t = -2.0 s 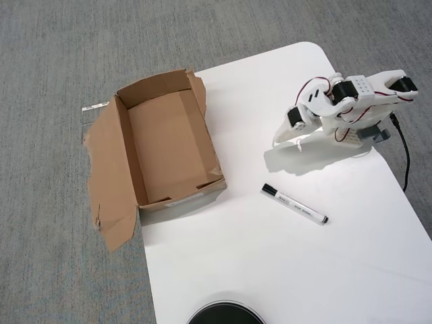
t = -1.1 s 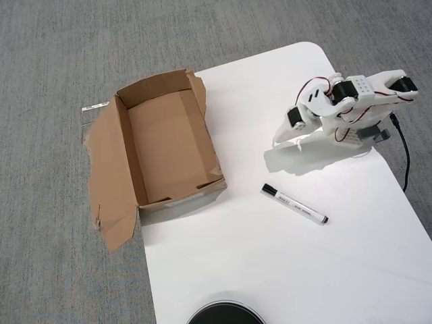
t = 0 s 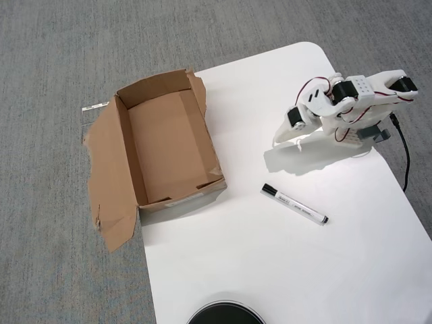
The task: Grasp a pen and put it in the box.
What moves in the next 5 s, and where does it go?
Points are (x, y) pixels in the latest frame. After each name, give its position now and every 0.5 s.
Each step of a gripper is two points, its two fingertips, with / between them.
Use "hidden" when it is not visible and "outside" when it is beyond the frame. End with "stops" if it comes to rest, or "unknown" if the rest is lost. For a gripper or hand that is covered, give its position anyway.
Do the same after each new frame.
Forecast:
gripper: (275, 141)/(275, 141) (275, 141)/(275, 141) (275, 141)/(275, 141) (273, 139)/(273, 139) (271, 118)/(271, 118) (278, 100)/(278, 100) (282, 93)/(282, 93) (281, 115)/(281, 114) (294, 155)/(294, 155) (307, 180)/(307, 180) (308, 182)/(308, 182)

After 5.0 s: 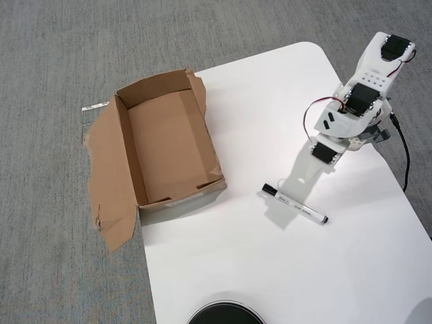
gripper: (308, 182)/(308, 182) (308, 181)/(307, 181) (306, 182)/(302, 190) (311, 186)/(307, 195) (304, 197)/(299, 207) (300, 203)/(295, 213) (299, 204)/(294, 215) (299, 204)/(294, 215) (303, 197)/(297, 209) (299, 201)/(293, 213) (299, 205)/(294, 217)

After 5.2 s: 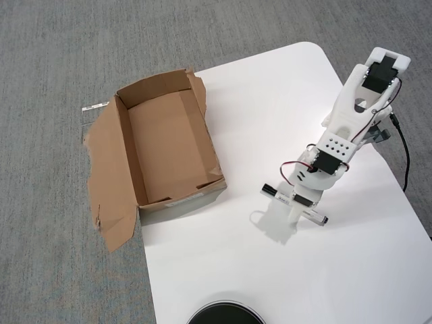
white marker with black cap: (295, 204) (295, 203) (296, 202) (296, 202) (296, 202) (297, 197) (296, 198) (280, 184) (255, 160) (230, 136) (200, 135)
gripper: (299, 204)/(293, 217) (303, 193)/(297, 206) (305, 190)/(299, 202) (306, 191)/(300, 203) (302, 198)/(297, 209) (302, 198)/(301, 200) (300, 198)/(299, 200) (300, 198)/(299, 201) (260, 168)/(259, 169) (238, 144)/(237, 144) (204, 145)/(201, 145)

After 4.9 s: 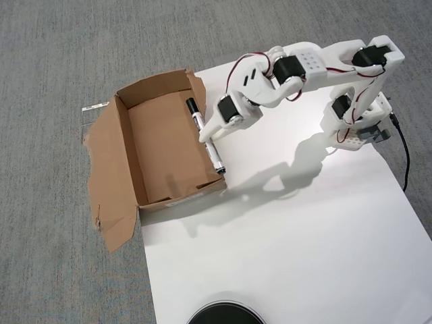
white marker with black cap: (205, 136) (180, 130) (181, 142) (182, 140) (175, 145) (145, 166) stops
gripper: (208, 144)/(205, 144) (182, 136)/(179, 135) (180, 144)/(178, 144) (183, 145)/(180, 145) (183, 146)/(177, 146) (183, 147)/(175, 146) (178, 137)/(169, 135) (192, 114)/(183, 109) (210, 98)/(202, 92) (247, 79)/(239, 71) (278, 82)/(272, 75)

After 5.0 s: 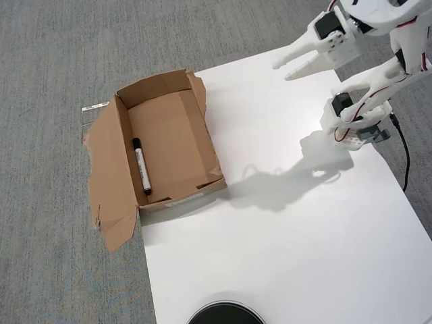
gripper: (278, 82)/(272, 75) (291, 92)/(285, 86) (275, 101)/(270, 95) (274, 102)/(270, 96) (272, 114)/(268, 109) (266, 124)/(261, 119) (265, 125)/(261, 120) (265, 125)/(261, 120) (265, 125)/(261, 120) (266, 130)/(261, 126) (270, 139)/(264, 136)

